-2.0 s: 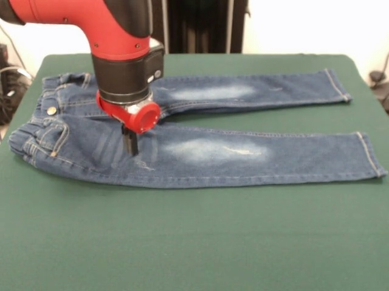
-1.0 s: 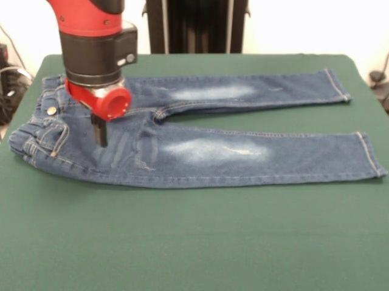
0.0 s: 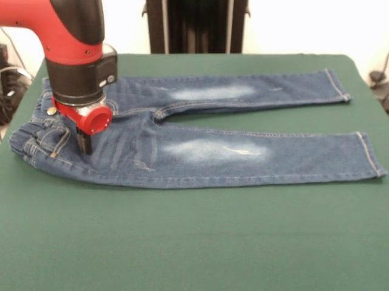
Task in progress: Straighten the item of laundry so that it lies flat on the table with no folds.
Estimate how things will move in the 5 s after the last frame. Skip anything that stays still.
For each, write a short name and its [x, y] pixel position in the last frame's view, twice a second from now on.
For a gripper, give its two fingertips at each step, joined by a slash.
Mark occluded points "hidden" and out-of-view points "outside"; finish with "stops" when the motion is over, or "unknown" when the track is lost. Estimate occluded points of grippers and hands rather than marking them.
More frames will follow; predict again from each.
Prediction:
blue jeans: [190, 131] [190, 131] [190, 131] [190, 131] [190, 131] [189, 131] [184, 131] [182, 131] stops
gripper: [84, 152]/[84, 152] [84, 153]/[84, 153] [83, 154]/[83, 154] [83, 155]/[83, 155] [83, 155]/[83, 155] [81, 155]/[81, 155] [58, 147]/[58, 147] [47, 138]/[47, 138] [48, 138]/[48, 138] [48, 126]/[48, 126] [35, 93]/[35, 93]

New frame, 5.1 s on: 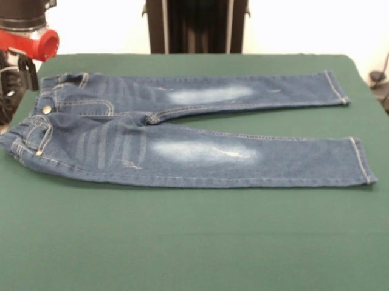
gripper: [31, 88]/[31, 88] [30, 86]/[30, 86] [30, 83]/[30, 83] [40, 83]/[40, 83] [59, 82]/[59, 82] [75, 85]/[75, 85] [84, 94]/[84, 94] [84, 94]/[84, 94] [82, 92]/[82, 92] [73, 82]/[73, 82] [76, 69]/[76, 69]

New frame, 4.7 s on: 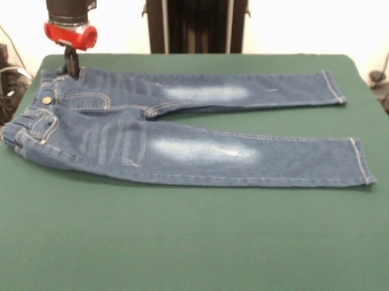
gripper: [74, 75]/[74, 75] [77, 68]/[77, 68] [79, 70]/[79, 70] [78, 69]/[78, 69] [88, 64]/[88, 64] [101, 60]/[101, 60] [118, 62]/[118, 62] [138, 70]/[138, 70] [159, 70]/[159, 70] [172, 66]/[172, 66] [176, 71]/[176, 71]

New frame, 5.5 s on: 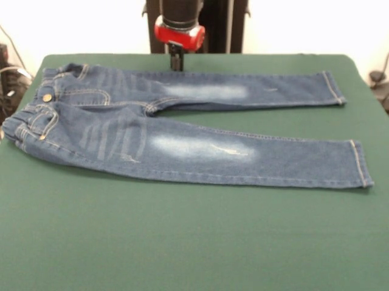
gripper: [176, 71]/[176, 71] [179, 72]/[179, 72] [183, 67]/[183, 67] [182, 65]/[182, 65] [180, 70]/[180, 70] [182, 81]/[182, 81] [184, 90]/[184, 90] [185, 94]/[185, 94] stops

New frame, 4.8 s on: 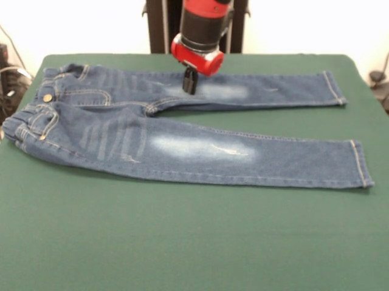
gripper: [187, 93]/[187, 93] [187, 93]/[187, 93] [191, 92]/[191, 92] [201, 89]/[201, 89] [201, 89]/[201, 89] [207, 85]/[207, 85] [221, 69]/[221, 69] [230, 70]/[230, 70] [242, 76]/[242, 76] [255, 78]/[255, 78] [274, 74]/[274, 74]

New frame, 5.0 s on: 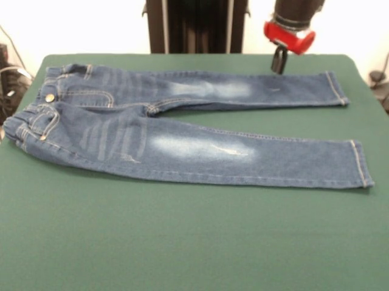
gripper: [277, 73]/[277, 73] [278, 75]/[278, 75] [274, 81]/[274, 81] stops

